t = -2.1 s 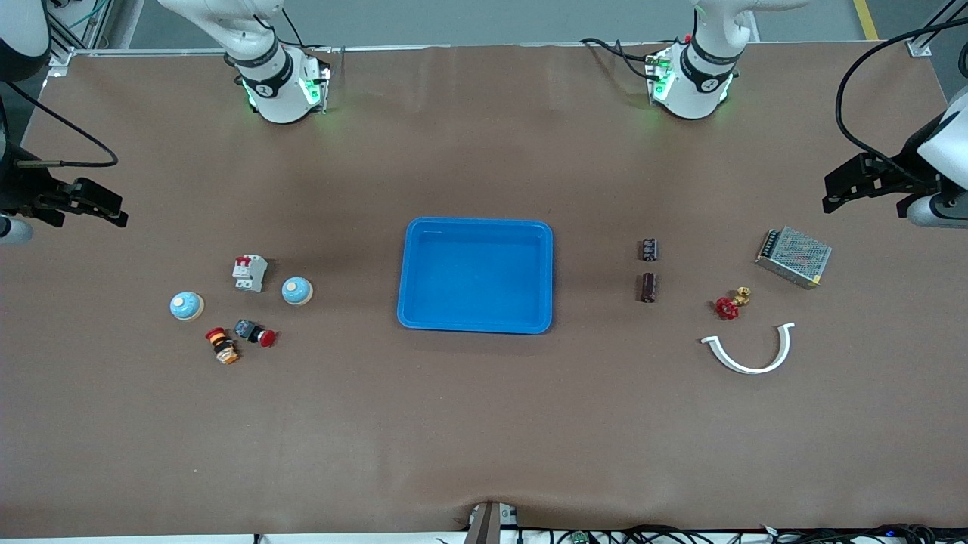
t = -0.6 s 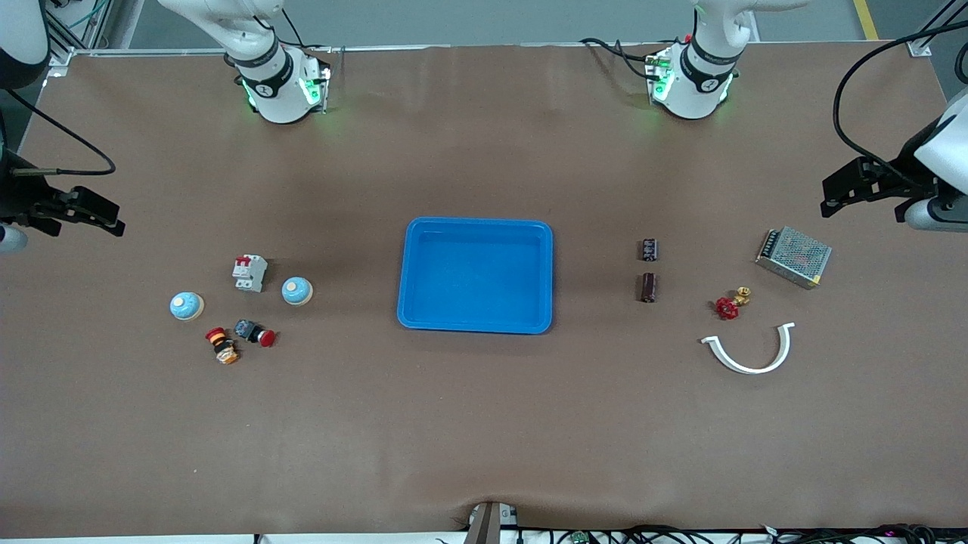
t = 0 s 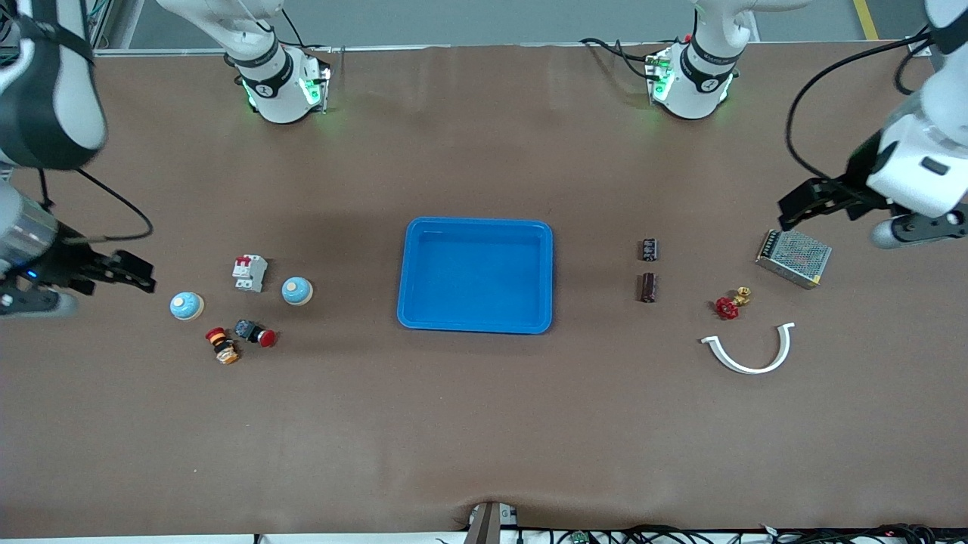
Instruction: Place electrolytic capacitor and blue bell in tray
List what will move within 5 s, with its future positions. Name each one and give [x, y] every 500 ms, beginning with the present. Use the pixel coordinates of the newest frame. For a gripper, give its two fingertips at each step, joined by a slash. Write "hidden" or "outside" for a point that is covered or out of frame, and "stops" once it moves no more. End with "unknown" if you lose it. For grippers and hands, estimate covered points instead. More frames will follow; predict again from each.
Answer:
robot's left gripper: [785, 226]/[847, 216] [715, 237]/[771, 228] [694, 240]/[746, 234] [683, 233]/[731, 231] [675, 230]/[719, 230] [661, 229]/[703, 230] [649, 233]/[689, 235] [638, 241]/[676, 243] [632, 244]/[669, 247] stops
robot's right gripper: [94, 289]/[150, 287] [107, 302]/[162, 299] [127, 313]/[179, 303] [124, 305]/[172, 290] [116, 302]/[162, 284] [117, 303]/[161, 285] [127, 303]/[170, 287] [140, 304]/[181, 287] [148, 305]/[188, 288] [154, 306]/[192, 290] [158, 308]/[196, 292]

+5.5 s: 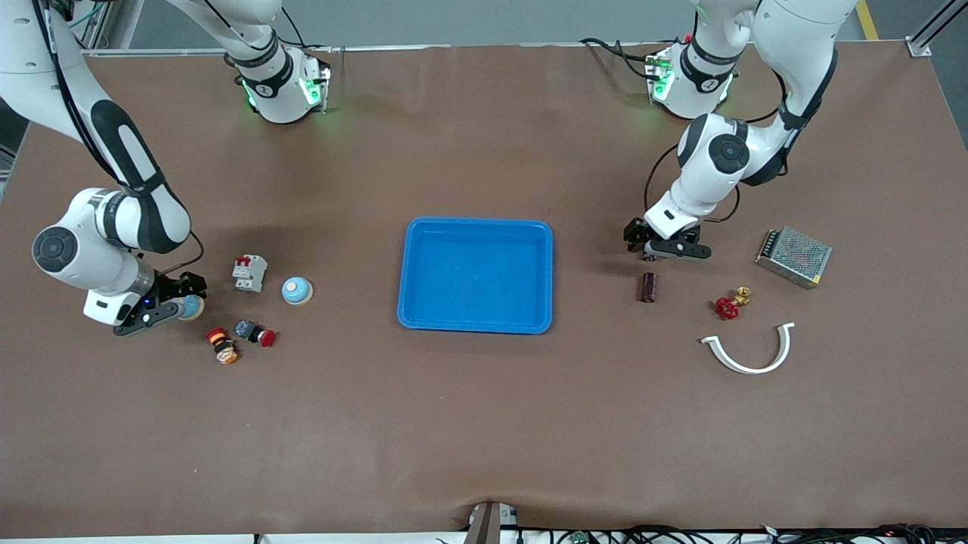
blue bell: [186, 305] [187, 305] [188, 305] [188, 306] [188, 309] [190, 309] [217, 300] [260, 286] [329, 270] [387, 256] [422, 252]
black electrolytic capacitor: [649, 249] [649, 249] [649, 249] [649, 249] [648, 249] [645, 248] [617, 244] [580, 238] [543, 237] [522, 246] [513, 248]
robot's left gripper: [631, 249]/[667, 255] [634, 250]/[671, 256] [634, 251]/[670, 256] [631, 251]/[663, 255] [640, 255]/[653, 256] [636, 251]/[648, 247] [619, 253]/[629, 243] [582, 246]/[588, 233] [542, 245]/[543, 232] [524, 255]/[523, 242] [514, 254]/[514, 242]
robot's right gripper: [164, 311]/[201, 295] [166, 312]/[203, 297] [168, 314]/[205, 298] [168, 315]/[205, 299] [174, 315]/[200, 304] [175, 316]/[201, 304] [188, 305]/[214, 294] [236, 285]/[265, 282] [318, 265]/[348, 268] [377, 250]/[406, 257] [413, 243]/[439, 251]

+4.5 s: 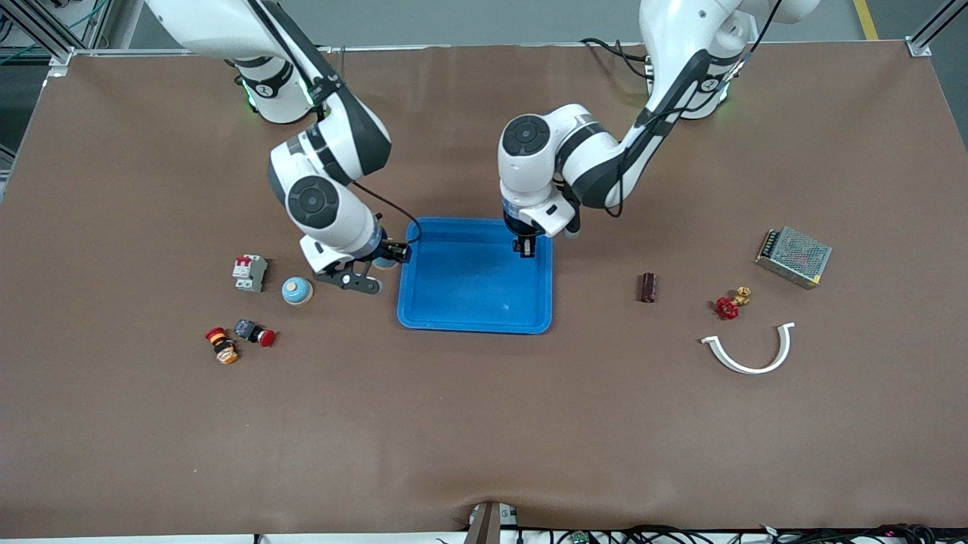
blue bell: [384, 257] [419, 252] [432, 250] [437, 251] stops
robot's left gripper: [525, 254]/[525, 241] [515, 255]/[514, 242] [516, 256]/[516, 244] [517, 260]/[517, 247] [514, 265]/[514, 253] [514, 265]/[514, 253] [514, 265]/[514, 253] [510, 276]/[510, 245] [510, 279]/[511, 244] [517, 286]/[521, 251] [516, 295]/[522, 259]
robot's right gripper: [373, 250]/[402, 257] [411, 243]/[438, 251] [420, 242]/[446, 249] [424, 246]/[450, 253] [428, 247]/[454, 253] [428, 248]/[454, 255] [418, 247]/[454, 257] [350, 253]/[394, 258] [254, 283]/[299, 275] [231, 301]/[275, 292] [247, 306]/[287, 298]

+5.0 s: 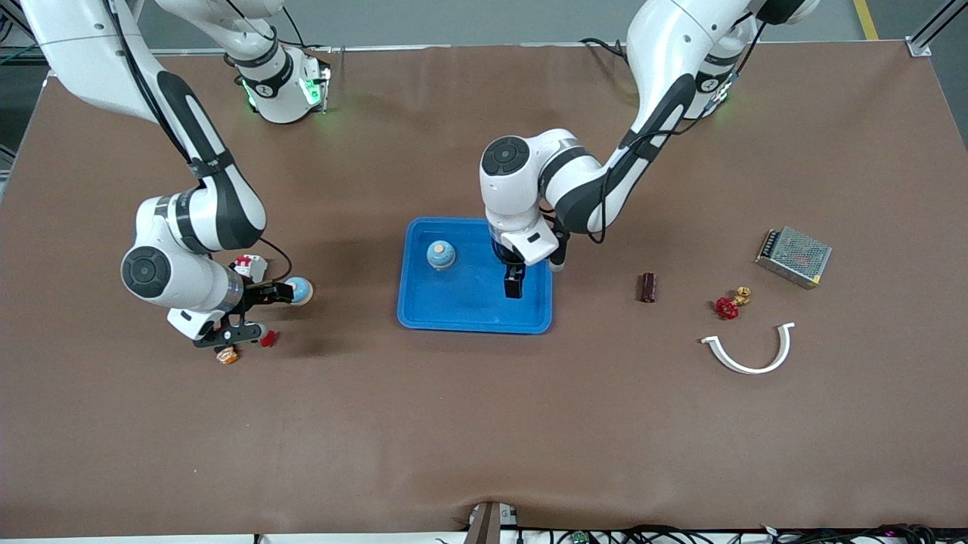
robot's left gripper: [516, 295]/[522, 259] [520, 298]/[532, 262] [530, 299]/[549, 263] [538, 308]/[563, 272] [541, 298]/[579, 273] [572, 304]/[617, 290] [621, 319]/[667, 310] [643, 312]/[685, 306] [634, 296]/[676, 295] [637, 291]/[678, 293] [633, 288]/[674, 292]
robot's right gripper: [248, 306]/[288, 299] [263, 306]/[301, 299] [279, 297]/[316, 290] [277, 295]/[315, 289] [274, 294]/[312, 288] [277, 291]/[314, 285] [277, 291]/[314, 284] [278, 291]/[315, 285] [278, 290]/[315, 284] [279, 291]/[314, 286] [286, 292]/[311, 287]

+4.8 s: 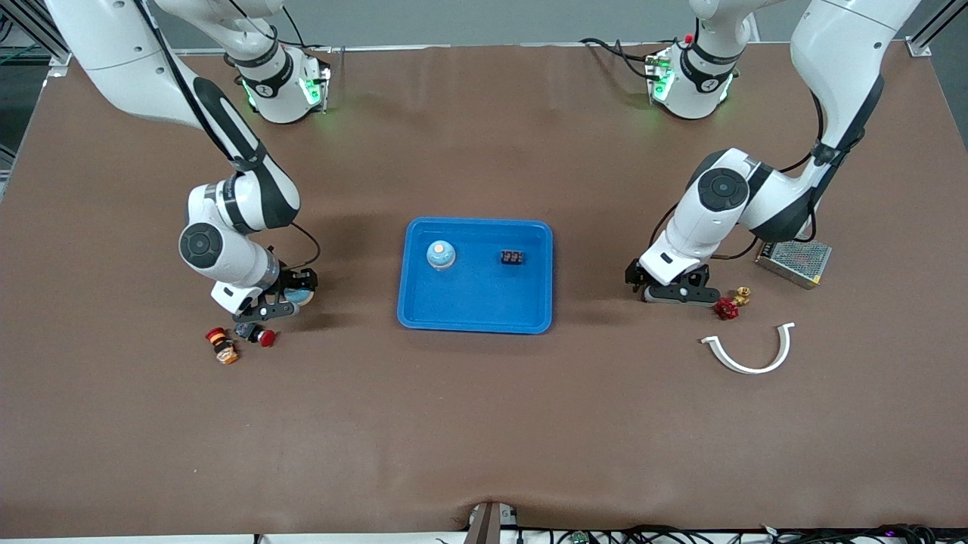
blue bell: [296, 290] [295, 291] [295, 293] [334, 291] [379, 286] [416, 286] [431, 289] stops
dark brown electrolytic capacitor: [647, 287] [647, 287] [647, 287] [647, 287] [647, 287] [644, 287] [643, 289] [649, 293] [643, 293] [620, 290] [597, 288]
robot's left gripper: [636, 289]/[678, 293] [632, 287]/[673, 291] [631, 281]/[671, 286] [637, 281]/[676, 288] [635, 281]/[673, 288] [631, 282]/[659, 286] [635, 284]/[650, 286] [647, 294]/[662, 293] [634, 292]/[647, 287] [606, 288]/[616, 279] [584, 293]/[590, 281]
robot's right gripper: [285, 292]/[311, 287] [285, 292]/[311, 288] [279, 291]/[306, 288] [325, 283]/[353, 286] [374, 274]/[401, 281] [407, 278]/[433, 286] [425, 281]/[450, 289] [424, 283]/[448, 291] [423, 284]/[447, 291] [418, 282]/[451, 292] [401, 271]/[441, 280]

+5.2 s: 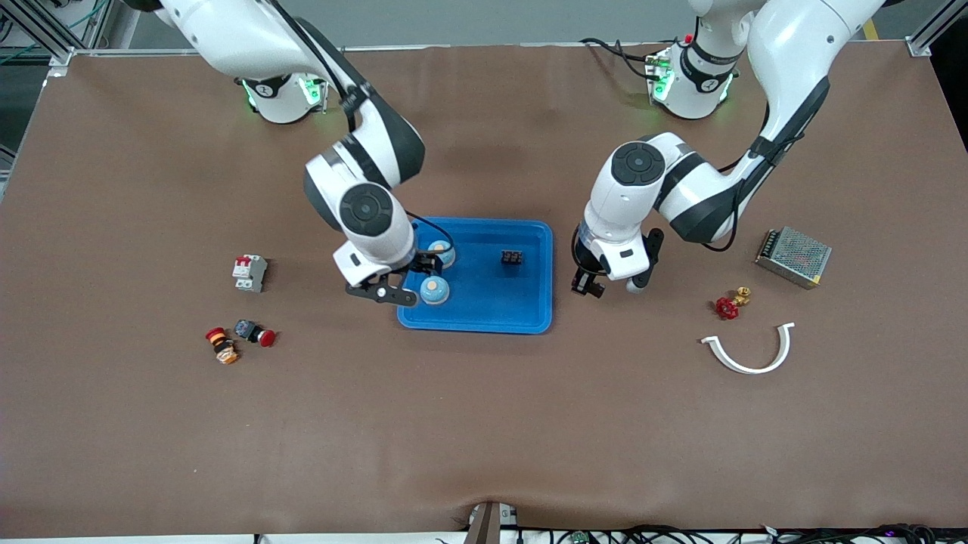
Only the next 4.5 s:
dark brown electrolytic capacitor: [590, 287] [573, 290] [540, 299] [520, 304] [514, 302] [507, 300] stops
robot's left gripper: [577, 292]/[582, 279] [560, 297]/[562, 283] [529, 307]/[531, 293] [513, 312]/[514, 298] [504, 308]/[505, 295] [499, 306]/[501, 293] [499, 304]/[500, 292] [498, 304]/[500, 291] [499, 311]/[503, 279] [504, 308]/[508, 271]
robot's right gripper: [384, 262]/[426, 270] [326, 238]/[375, 239] [204, 218]/[260, 214] [69, 219]/[131, 219] [56, 221]/[120, 220] [42, 218]/[104, 218] [31, 218]/[89, 219] [8, 227]/[64, 229] outside/[32, 225] outside/[34, 224]

